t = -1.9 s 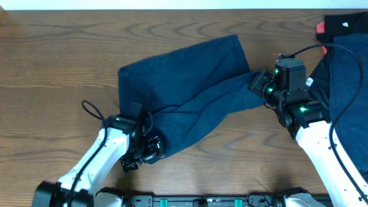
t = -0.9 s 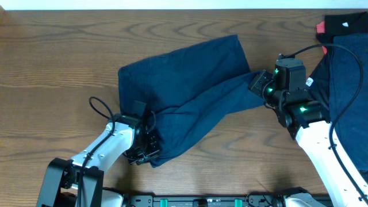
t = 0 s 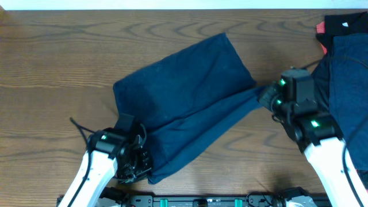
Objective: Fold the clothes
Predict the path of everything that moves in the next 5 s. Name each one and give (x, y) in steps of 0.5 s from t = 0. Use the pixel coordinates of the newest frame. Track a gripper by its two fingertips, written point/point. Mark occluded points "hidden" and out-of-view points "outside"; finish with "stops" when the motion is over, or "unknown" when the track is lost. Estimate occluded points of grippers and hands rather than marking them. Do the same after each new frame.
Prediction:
dark blue shorts: (181, 103) (188, 103) (196, 97) (191, 90) (185, 86) (184, 86) (183, 86) (183, 85) (183, 84) (181, 82) (177, 81)
robot's left gripper: (148, 176)/(149, 176) (157, 176)/(158, 176) (145, 121)/(146, 121) (131, 100)/(131, 100) (113, 96)/(113, 95) (104, 103)/(127, 89) (117, 113)/(142, 102) (130, 108)/(142, 104) (132, 96)/(132, 96) (120, 91)/(120, 90) (103, 84)/(104, 83)
robot's right gripper: (267, 91)/(267, 91) (281, 92)/(281, 92) (265, 60)/(265, 60) (249, 44)/(249, 44) (237, 48)/(237, 48) (226, 47)/(242, 53) (222, 53)/(246, 58) (224, 64)/(239, 67) (236, 73)/(241, 74) (236, 72)/(242, 74) (232, 61)/(242, 64)

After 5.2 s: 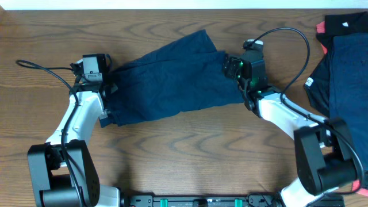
dark blue shorts: (175, 81) (175, 81) (175, 81) (175, 81) (176, 81) (177, 80) (178, 80) (183, 80) (187, 81) (190, 82) (192, 82)
robot's left gripper: (95, 89)/(98, 87) (97, 91)/(100, 89) (97, 92)/(100, 90) (97, 92)/(100, 90) (97, 92)/(100, 90) (99, 90)/(100, 90) (98, 96)/(103, 93) (111, 99)/(130, 91) (106, 84)/(125, 77) (121, 85)/(137, 79) (131, 78)/(133, 77)
robot's right gripper: (226, 55)/(243, 59) (216, 42)/(234, 42) (215, 47)/(228, 47) (216, 50)/(226, 51) (217, 51)/(219, 52) (219, 50)/(219, 50) (230, 36)/(230, 36) (236, 47)/(236, 47) (249, 51)/(249, 51) (253, 52)/(253, 52) (253, 52)/(253, 52)

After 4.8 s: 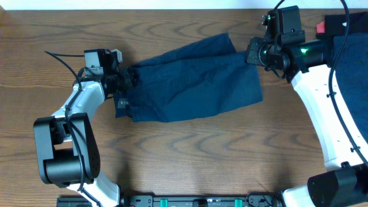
dark blue shorts: (192, 82) (193, 80) (191, 78) (189, 80) (189, 93) (188, 104) (194, 89) (192, 82) (185, 89) (177, 83) (168, 73)
robot's left gripper: (126, 80)/(136, 76) (131, 79)/(131, 79) (123, 83)/(123, 83) (119, 98)/(120, 98) (112, 109)/(113, 109) (91, 120)/(92, 120) (82, 54)/(83, 54) (76, 70)/(77, 69) (69, 71)/(70, 71) (72, 27)/(73, 27) (62, 63)/(80, 51)
robot's right gripper: (253, 52)/(253, 52) (255, 46)/(255, 46) (256, 47)/(256, 47) (268, 42)/(268, 42) (299, 45)/(299, 45) (326, 41)/(326, 41) (310, 16)/(310, 16) (324, 29)/(324, 29) (337, 20)/(337, 20) outside (223, 4)/(244, 11)

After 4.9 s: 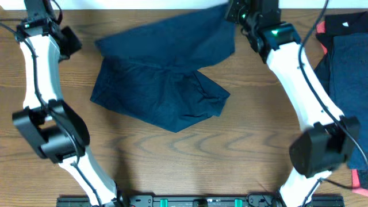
dark blue shorts: (168, 71) (166, 76) (167, 76) (167, 76) (167, 76) (167, 76) (177, 78) (187, 79) (197, 81) (206, 86) (205, 86)
robot's left gripper: (63, 55)/(74, 48) (64, 70)/(85, 55) (59, 95)/(84, 79) (61, 105)/(85, 90) (76, 105)/(97, 92) (78, 98)/(97, 86) (79, 97)/(98, 85) (80, 100)/(99, 87) (87, 101)/(103, 90) (105, 100)/(117, 92) (112, 101)/(137, 92)
robot's right gripper: (229, 0)/(239, 3) (226, 18)/(254, 25) (232, 62)/(264, 65) (212, 103)/(241, 103) (203, 118)/(226, 120) (202, 119)/(222, 120) (202, 116)/(217, 116) (215, 112)/(215, 112) (244, 73)/(248, 74) (246, 84)/(273, 93) (268, 87)/(291, 102)

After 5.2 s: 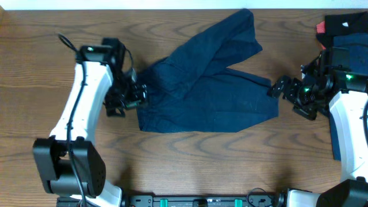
dark blue shorts: (205, 86) (205, 86) (204, 86) (204, 87) (196, 89) (190, 90) stops
robot's left gripper: (125, 116)/(149, 109) (132, 128)/(155, 122) (136, 133)/(154, 127) (146, 132)/(147, 131) (134, 117)/(135, 116) (126, 108)/(126, 107) stops
robot's right gripper: (269, 93)/(293, 109) (266, 109)/(290, 124) (264, 114)/(287, 129) (264, 113)/(287, 128) (257, 115)/(279, 130) (239, 116)/(259, 127) (238, 122)/(244, 125) (243, 76)/(253, 83) (239, 103)/(262, 116) (231, 126)/(256, 133) (235, 133)/(247, 137)

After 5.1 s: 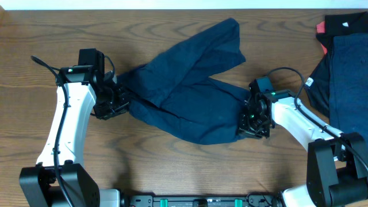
dark blue shorts: (190, 89) (187, 80) (188, 83) (189, 85) (189, 86) (189, 87) (189, 87) (189, 87) (188, 90) (186, 102) (184, 107)
robot's left gripper: (125, 110)/(126, 110) (125, 110)/(126, 110) (125, 110)/(126, 110) (125, 109)/(126, 108) (125, 109)/(126, 109) (125, 109)/(126, 109) (125, 110)/(126, 109) (125, 110)/(126, 109) (125, 120)/(126, 119) (117, 131)/(130, 124) (112, 152)/(139, 138)
robot's right gripper: (237, 133)/(243, 135) (236, 96)/(242, 99) (231, 95)/(250, 106) (233, 117)/(254, 126) (227, 127)/(249, 134) (233, 147)/(248, 152) (233, 141)/(251, 149) (241, 140)/(249, 143) (248, 142)/(248, 142) (260, 130)/(260, 130) (262, 129)/(262, 129)

